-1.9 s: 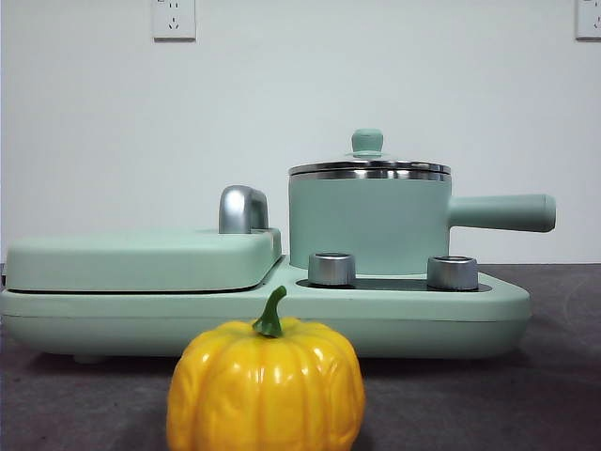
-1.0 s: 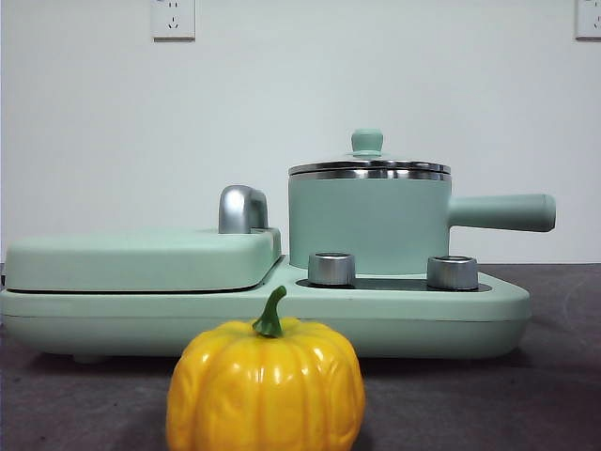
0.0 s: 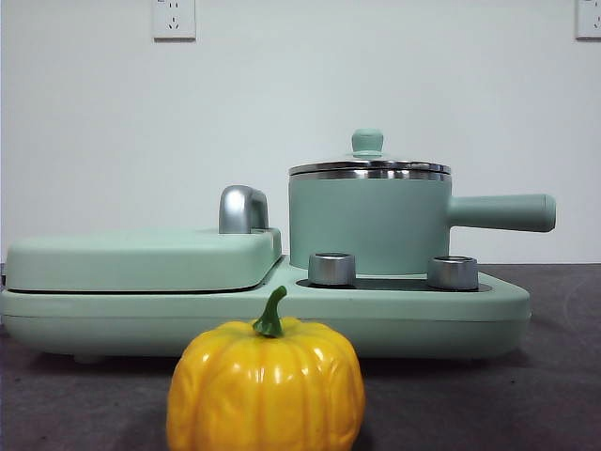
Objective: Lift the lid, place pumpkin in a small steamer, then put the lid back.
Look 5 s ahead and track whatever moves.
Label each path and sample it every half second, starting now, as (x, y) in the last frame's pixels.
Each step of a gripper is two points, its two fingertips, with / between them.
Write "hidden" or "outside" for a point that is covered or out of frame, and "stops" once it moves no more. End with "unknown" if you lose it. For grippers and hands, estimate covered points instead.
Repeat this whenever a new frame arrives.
left gripper: outside outside (49, 43)/(42, 50) (68, 39)/(49, 49) (155, 38)/(129, 52) (270, 55)/(243, 69) (352, 86)/(322, 97) (391, 123)/(361, 131) (390, 138)/(362, 145) (386, 142)/(370, 146) (385, 142)/(370, 146)
right gripper: outside outside (557, 58)/(562, 63) (543, 58)/(564, 63) (533, 58)/(563, 63) stops

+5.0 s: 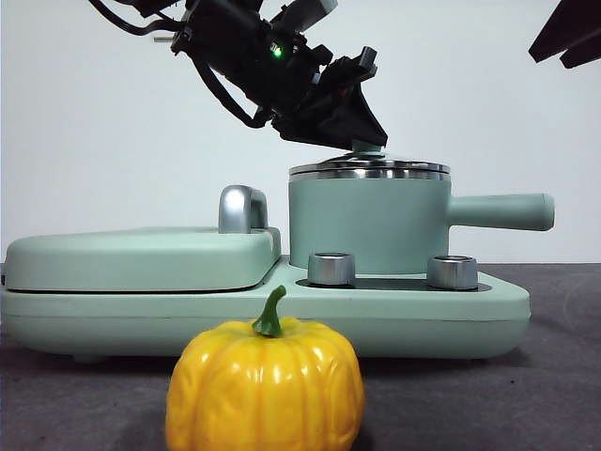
glass lid with green knob: (369, 158) (342, 95) (235, 77) (134, 83) (21, 73) (0, 61) (0, 62) (0, 61) (0, 57) stops
yellow toy pumpkin: (266, 387) (266, 387) (266, 387) (266, 387) (266, 387) (266, 387) (265, 384) (280, 324) (359, 127) (427, 42) (395, 76)
left gripper: (385, 142)/(370, 146) (358, 69)/(344, 76) (261, 50)/(248, 57) (168, 58)/(156, 65) (42, 39)/(33, 46) outside outside outside outside outside outside
right gripper: (532, 56)/(563, 64) (531, 56)/(563, 64) (516, 49)/(544, 61) (448, 69)/(465, 92) (364, 169)/(377, 180) (248, 283)/(282, 275) (228, 386)/(287, 361) (249, 331)/(325, 306) (319, 103)/(414, 109) (384, 10)/(478, 35) (358, 61)/(436, 72)

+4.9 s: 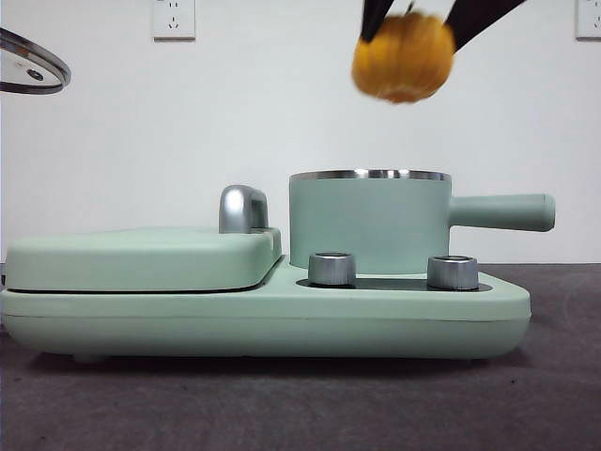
glass lid with green knob: (0, 54) (0, 54) (0, 54) (0, 54) (0, 54) (0, 54) (1, 54) (15, 55) (102, 68) (228, 95) (308, 120)
yellow toy pumpkin: (404, 55) (374, 127) (350, 184) hidden hidden hidden hidden hidden hidden hidden hidden
left gripper: outside outside outside outside outside outside outside (40, 18)/(29, 27) (131, 36)/(119, 44) (250, 66)/(237, 73) (326, 94)/(311, 100)
right gripper: (366, 39)/(449, 52) (337, 119)/(405, 123) (315, 189)/(370, 187) (317, 219)/(371, 217) (318, 232)/(371, 231) (329, 187)/(386, 189) (366, 88)/(427, 99) (438, 93)/(504, 106) (520, 65)/(587, 78) (552, 45)/(599, 59) (564, 41)/(599, 56)

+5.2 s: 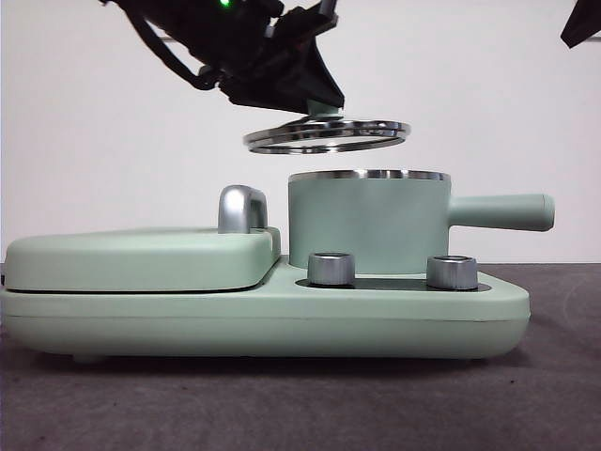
glass lid with green knob: (326, 128) (356, 135) (364, 151) (368, 152) (369, 155) stops
left gripper: (343, 103)/(328, 109) (371, 112)/(356, 119) (381, 133)/(365, 138) (385, 134)/(369, 140) (386, 140)/(370, 145) (386, 143)/(370, 146) (381, 147)/(340, 155) (265, 83)/(221, 107) (131, 107)/(80, 133) (62, 96)/(9, 123) (32, 112)/(27, 118)
right gripper: (565, 43)/(599, 57) (570, 47)/(599, 61) (573, 49)/(599, 63) (573, 49)/(599, 63) (573, 49)/(599, 63) (575, 49)/(599, 63) (572, 45)/(599, 61) (518, 87)/(589, 110) (436, 133)/(503, 156) (399, 122)/(463, 149) (417, 123)/(426, 129)

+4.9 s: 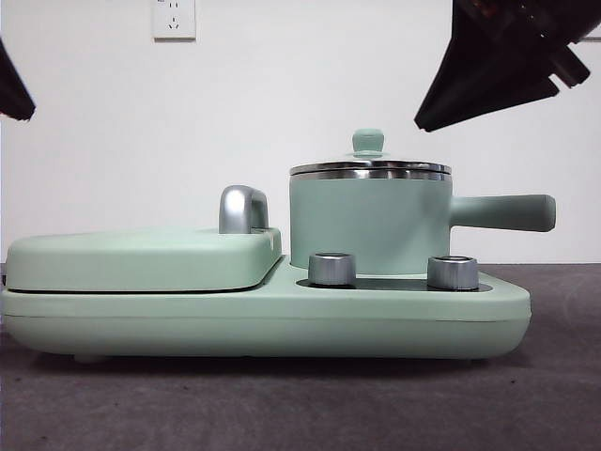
right gripper: (418, 124)/(426, 130) (415, 119)/(423, 125) (415, 119)/(423, 125) (415, 119)/(423, 125) (415, 119)/(423, 125) (414, 119)/(422, 124) (491, 74)/(498, 80) outside outside outside outside

